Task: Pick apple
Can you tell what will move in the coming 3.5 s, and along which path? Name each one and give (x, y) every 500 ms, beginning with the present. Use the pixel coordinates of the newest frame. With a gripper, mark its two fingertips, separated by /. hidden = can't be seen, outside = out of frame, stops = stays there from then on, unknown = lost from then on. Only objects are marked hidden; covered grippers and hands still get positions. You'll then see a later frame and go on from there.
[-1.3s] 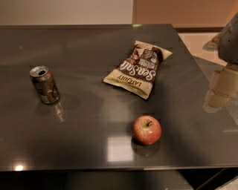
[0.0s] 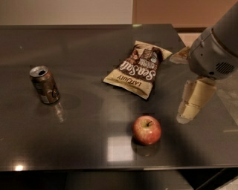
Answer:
red apple: (147, 130) (147, 130) (147, 130) (147, 130) (146, 131) (146, 127) (145, 112) (145, 97)
robot gripper: (171, 60)/(181, 121) (161, 74)/(175, 137) (151, 87)/(169, 153) (144, 98)/(165, 164) (141, 108)/(157, 156) (140, 112)/(149, 142) (139, 97)/(148, 127) (139, 83)/(148, 112)

